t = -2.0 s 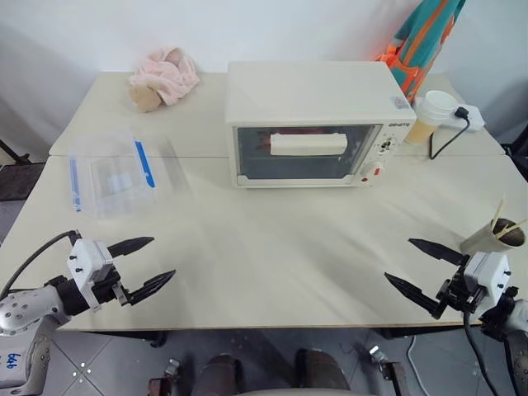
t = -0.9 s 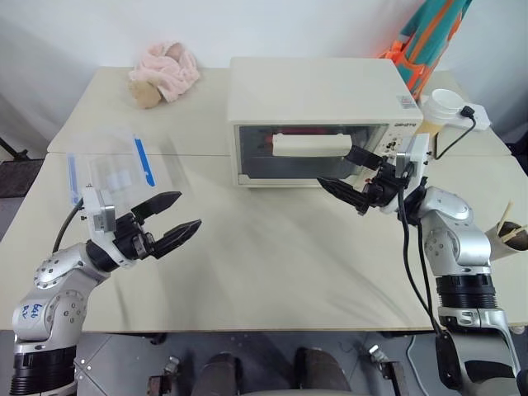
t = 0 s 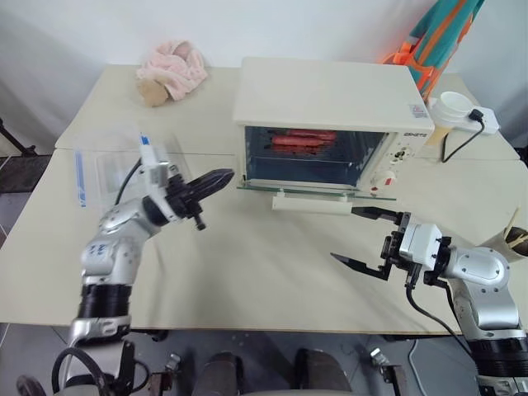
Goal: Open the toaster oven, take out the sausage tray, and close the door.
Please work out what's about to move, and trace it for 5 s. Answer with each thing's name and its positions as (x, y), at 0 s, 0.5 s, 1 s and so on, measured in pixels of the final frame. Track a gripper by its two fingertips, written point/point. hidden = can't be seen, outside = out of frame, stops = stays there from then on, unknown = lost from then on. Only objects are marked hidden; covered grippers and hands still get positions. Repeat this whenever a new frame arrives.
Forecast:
glass toaster oven door: (312, 192) (313, 199) (308, 212) (299, 218) (297, 220) (293, 221) (293, 221) (292, 221) (291, 220) (296, 220) (297, 220)
metal baking tray: (303, 143) (306, 143) (305, 142) (297, 141) (296, 141) (291, 140) (290, 140) (290, 150) (290, 159) (300, 182) (308, 197)
red sausage on skewer: (310, 134) (313, 134) (313, 134) (303, 133) (302, 133) (297, 132) (296, 133) (297, 143) (298, 153) (307, 175) (313, 190)
red sausage on skewer: (297, 141) (300, 141) (300, 141) (291, 141) (290, 140) (285, 139) (284, 140) (284, 151) (284, 162) (293, 188) (300, 204)
left gripper: (233, 170)/(234, 173) (254, 169)/(255, 173) (247, 195)/(248, 199) (220, 209)/(221, 212) (201, 218)/(203, 221) (199, 215)/(200, 218) (199, 213)/(201, 215) (202, 207)/(204, 210) (205, 202)/(206, 205) (193, 207)/(195, 210) (185, 223)/(187, 226)
right gripper: (346, 210)/(330, 253) (368, 220)/(348, 262) (381, 212)/(364, 245) (358, 163)/(357, 177) (308, 145)/(311, 153) (311, 144)/(313, 153) (310, 153)/(311, 158) (311, 165)/(311, 170) (312, 177)/(312, 182) (322, 203)/(323, 208) (331, 219)/(332, 223)

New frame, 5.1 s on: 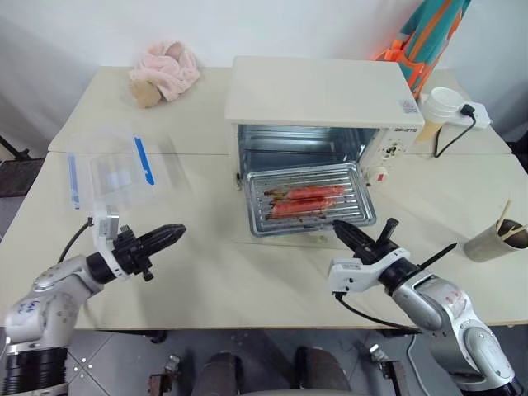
glass toaster oven door: (297, 219) (295, 220) (300, 220) (300, 220) (299, 221) (297, 221) (292, 220) (295, 211) (302, 188) (310, 157) (311, 157)
metal baking tray: (309, 199) (298, 211) (278, 217) (276, 224) (247, 234) (212, 244) (174, 253) (123, 223) (132, 227) (179, 248) (271, 261)
red sausage on skewer: (314, 192) (303, 202) (285, 205) (282, 212) (254, 220) (220, 230) (183, 235) (130, 207) (141, 212) (192, 232) (280, 257)
red sausage on skewer: (301, 206) (290, 218) (273, 223) (271, 230) (244, 245) (209, 262) (176, 268) (144, 236) (152, 239) (185, 260) (267, 289)
left gripper: (184, 225)/(186, 229) (218, 218)/(219, 222) (247, 209)/(241, 218) (244, 221)/(242, 226) (215, 229)/(213, 233) (178, 238)/(176, 243) (140, 249)/(140, 254) (99, 237)/(102, 242) (109, 237)/(112, 242) (153, 246)/(155, 251) (241, 247)/(239, 251)
right gripper: (332, 220)/(333, 224) (324, 229)/(325, 233) (310, 231)/(312, 236) (308, 238)/(310, 243) (329, 243)/(331, 247) (357, 250)/(358, 252) (365, 246)/(366, 248) (346, 228)/(346, 231) (355, 198)/(355, 201) (368, 195)/(368, 197) (390, 266)/(390, 268)

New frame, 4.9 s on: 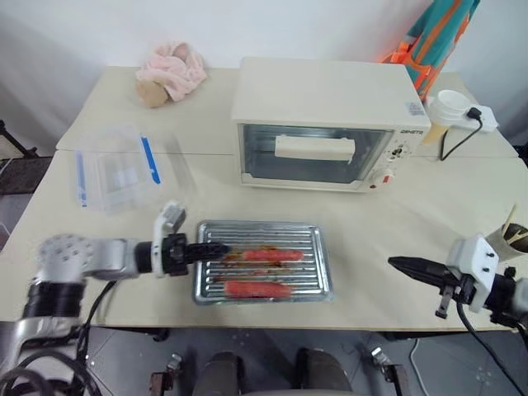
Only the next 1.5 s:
metal baking tray: (262, 262) (275, 259) (281, 256) (286, 254)
red sausage on skewer: (272, 255) (284, 254) (288, 251) (292, 249)
red sausage on skewer: (257, 290) (279, 282) (294, 274) (306, 268)
left gripper: (230, 248)/(229, 252) (225, 244)/(225, 255) (204, 241)/(208, 259) (180, 243)/(185, 272)
right gripper: (388, 258)/(388, 262) (388, 268)/(387, 273) (385, 270)/(383, 278) (381, 266)/(377, 284)

